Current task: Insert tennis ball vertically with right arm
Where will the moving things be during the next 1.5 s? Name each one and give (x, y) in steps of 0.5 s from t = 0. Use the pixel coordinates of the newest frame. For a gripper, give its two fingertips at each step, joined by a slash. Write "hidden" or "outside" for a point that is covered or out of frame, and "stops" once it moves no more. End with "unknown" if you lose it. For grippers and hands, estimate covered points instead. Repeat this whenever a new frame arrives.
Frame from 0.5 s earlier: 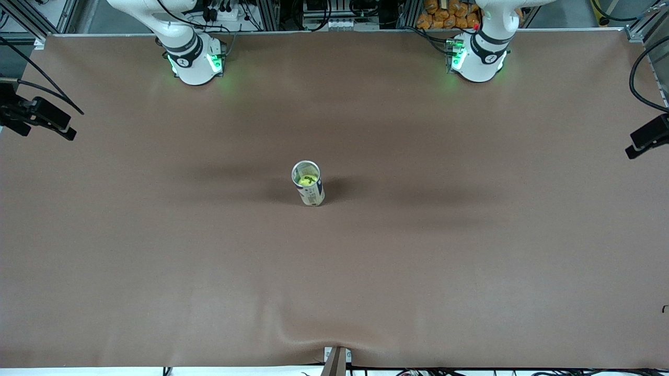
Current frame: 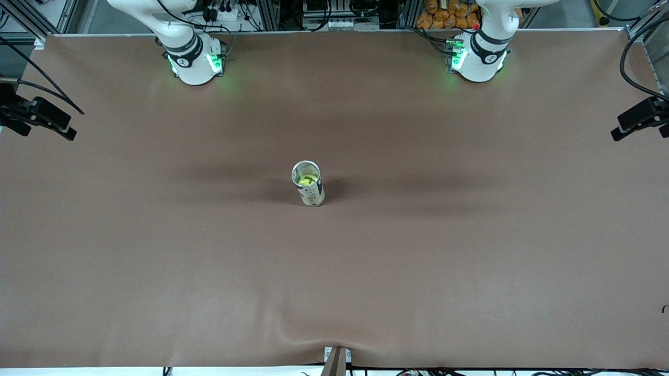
robot's left gripper: (616, 137)/(662, 132) (586, 128)/(631, 126) (580, 123)/(626, 122) (583, 121)/(629, 119)

